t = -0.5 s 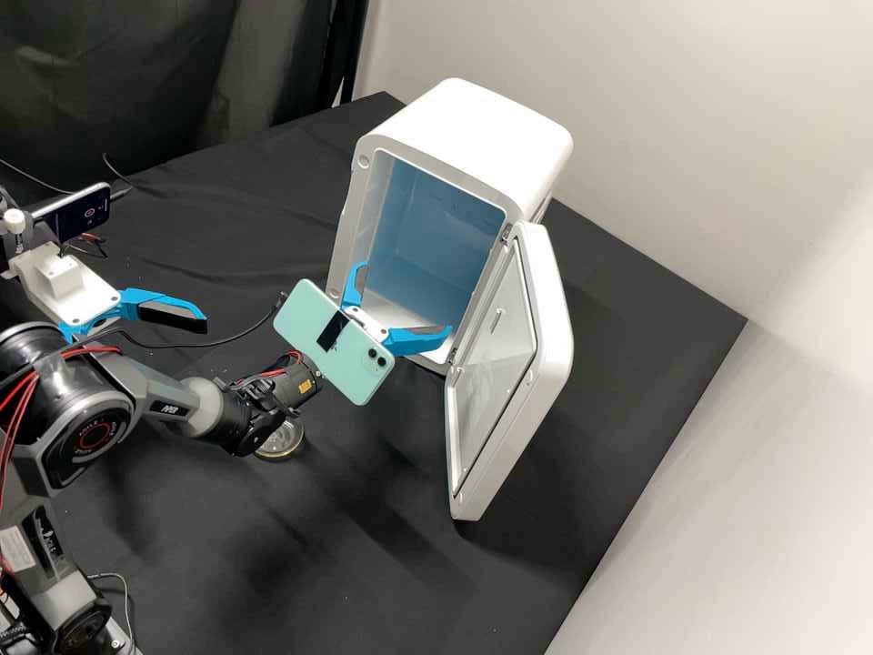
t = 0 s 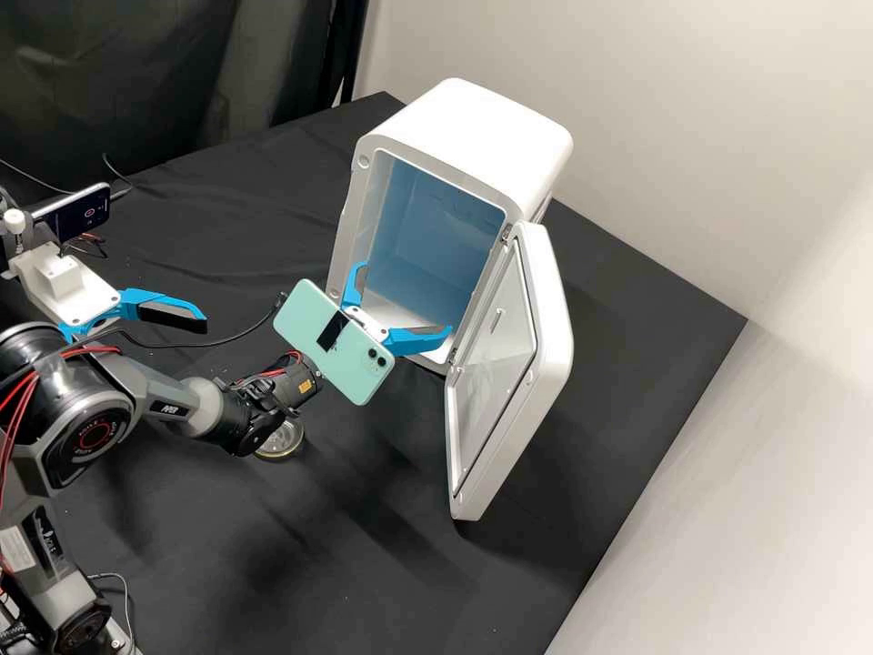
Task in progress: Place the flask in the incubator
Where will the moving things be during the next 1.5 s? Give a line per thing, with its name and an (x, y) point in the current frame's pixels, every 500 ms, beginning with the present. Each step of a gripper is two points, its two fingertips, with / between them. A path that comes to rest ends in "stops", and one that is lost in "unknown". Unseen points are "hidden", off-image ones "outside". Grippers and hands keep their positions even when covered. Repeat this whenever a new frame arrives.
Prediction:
robot's left gripper: (78, 390)/(196, 317) (81, 396)/(197, 324) (134, 372)/(223, 302) (147, 343)/(223, 273)

